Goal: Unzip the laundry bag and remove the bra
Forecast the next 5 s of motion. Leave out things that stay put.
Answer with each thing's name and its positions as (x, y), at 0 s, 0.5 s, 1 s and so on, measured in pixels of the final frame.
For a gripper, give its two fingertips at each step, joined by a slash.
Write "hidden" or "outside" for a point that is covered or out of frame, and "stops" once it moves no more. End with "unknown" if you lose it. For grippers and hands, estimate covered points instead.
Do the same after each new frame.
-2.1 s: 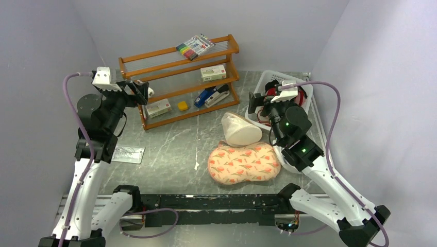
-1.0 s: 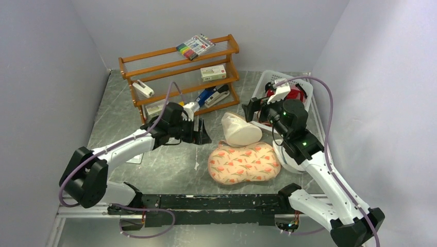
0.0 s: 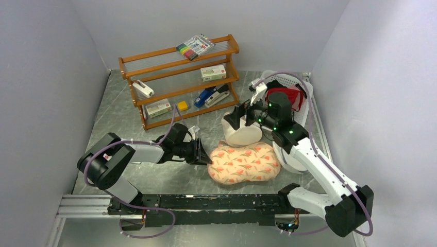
peach patterned laundry bag: (244, 163) (236, 163) (211, 158) (195, 147) (189, 142) (189, 142) (189, 142) (189, 142) (188, 141) (186, 139) (181, 137)
robot's left gripper: (208, 164)/(212, 163) (202, 155)/(202, 155) (177, 147)/(177, 147) (160, 134)/(160, 134) (160, 128)/(177, 126) (195, 135)/(205, 149) (211, 153)/(212, 169) (211, 153)/(212, 166) (211, 154)/(211, 155) (205, 148)/(205, 148) (197, 138)/(197, 138)
robot's right gripper: (224, 117)/(239, 107) (206, 140)/(220, 130) (215, 144)/(232, 136) (218, 145)/(235, 137) (220, 138)/(238, 131) (223, 135)/(241, 130) (229, 126)/(248, 122) (231, 127)/(250, 123) (229, 128)/(248, 123) (223, 136)/(238, 130) (213, 148)/(222, 141)

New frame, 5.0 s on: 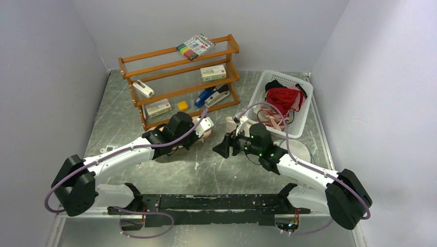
robot's left gripper: (197, 138)/(197, 138) (199, 139)/(199, 139) (199, 139)/(199, 139) (199, 139)/(199, 139) (199, 139)/(199, 139) (200, 139)/(200, 139) (200, 139)/(200, 139) (203, 138)/(206, 144) (205, 137)/(210, 142) (206, 139)/(206, 139) (204, 143)/(204, 143)
robot's right gripper: (213, 148)/(221, 142) (208, 148)/(213, 145) (201, 146)/(204, 144) (201, 145)/(204, 144) (202, 144)/(204, 143) (206, 143)/(206, 142) (214, 136)/(215, 136) (212, 140)/(212, 140) (210, 141)/(211, 141) (211, 141)/(211, 141) (218, 133)/(219, 132)

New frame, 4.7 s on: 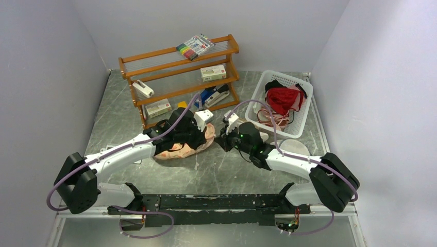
peach patterned laundry bag: (184, 141) (187, 143) (188, 144) (187, 145) (188, 145) (190, 146) (194, 146) (201, 141) stops
robot's left gripper: (206, 141)/(206, 141) (203, 146)/(203, 147) (205, 140)/(213, 149) (207, 139)/(216, 147) (211, 146)/(213, 148) (211, 150)/(211, 150) (213, 152)/(213, 152) (212, 153)/(213, 154) (210, 146)/(216, 153) (213, 149)/(214, 151) (210, 151)/(210, 151)
robot's right gripper: (214, 138)/(215, 138) (217, 134)/(217, 133) (215, 144)/(216, 144) (214, 148)/(215, 147) (214, 149)/(215, 148) (216, 144)/(216, 144) (212, 136)/(213, 136) (220, 141)/(221, 141) (217, 149)/(217, 149) (216, 150)/(216, 150) (217, 145)/(217, 145)

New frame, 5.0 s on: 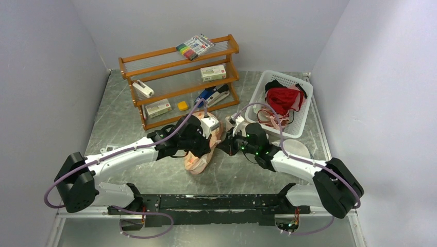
peach patterned laundry bag: (203, 142) (203, 141) (203, 145) (203, 145) (199, 145) (193, 145) (190, 151) (189, 153) (190, 154) (188, 155) (190, 150)
white bra: hidden hidden (203, 147) (202, 148) (199, 148) (192, 148) (190, 154) (188, 156) (188, 157) (187, 158) hidden
robot's left gripper: (210, 151)/(210, 151) (205, 153)/(205, 153) (206, 147)/(213, 155) (211, 147)/(213, 149) (204, 148)/(204, 148) (196, 150)/(196, 150) (195, 147)/(201, 152) (208, 140)/(213, 144) (211, 144)/(211, 144) (208, 146)/(208, 146) (202, 148)/(204, 151)
robot's right gripper: (217, 145)/(217, 145) (218, 140)/(218, 139) (215, 146)/(215, 145) (213, 147)/(213, 147) (214, 144)/(214, 143) (218, 135)/(219, 135) (214, 140)/(214, 140) (213, 145)/(213, 144) (216, 141)/(217, 141) (223, 136)/(224, 135) (222, 145)/(222, 144)

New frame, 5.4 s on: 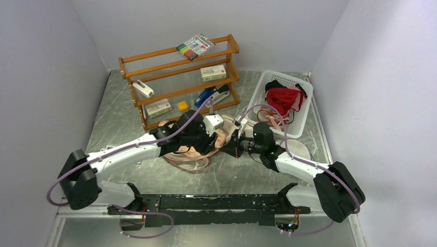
peach patterned laundry bag: (191, 145) (190, 144) (185, 145) (178, 149) (179, 150) (192, 158) (196, 162) stops
white bra: hidden hidden hidden (176, 150) (177, 150) (191, 158) (195, 160) stops
robot's left gripper: (210, 142)/(215, 149) (214, 149)/(215, 150) (204, 149)/(204, 149) (194, 143)/(194, 143) (195, 135)/(195, 135) (204, 142)/(207, 148) (197, 114)/(209, 129) (143, 104)/(164, 109) (145, 104)/(166, 109) stops
robot's right gripper: (219, 149)/(220, 148) (219, 148)/(219, 148) (218, 145)/(218, 145) (215, 140)/(215, 140) (213, 141)/(213, 140) (224, 130)/(230, 127) (213, 142)/(223, 131) (195, 171)/(202, 153) (199, 180)/(203, 162) (204, 171)/(206, 164) (203, 164)/(204, 161)

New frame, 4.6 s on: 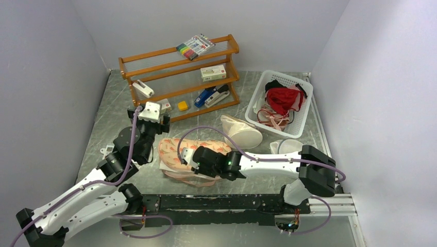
peach patterned laundry bag: (195, 162) (195, 162) (195, 158) (195, 150) (195, 147) stops
robot's right gripper: (204, 169)/(206, 165) (202, 161)/(203, 158) (207, 138)/(207, 137) (201, 121)/(204, 118) (212, 115)/(223, 103) (201, 129)/(216, 113) (211, 158)/(227, 150) (221, 157)/(231, 158) (220, 153)/(227, 155) (220, 153)/(227, 155) (222, 153)/(222, 153)

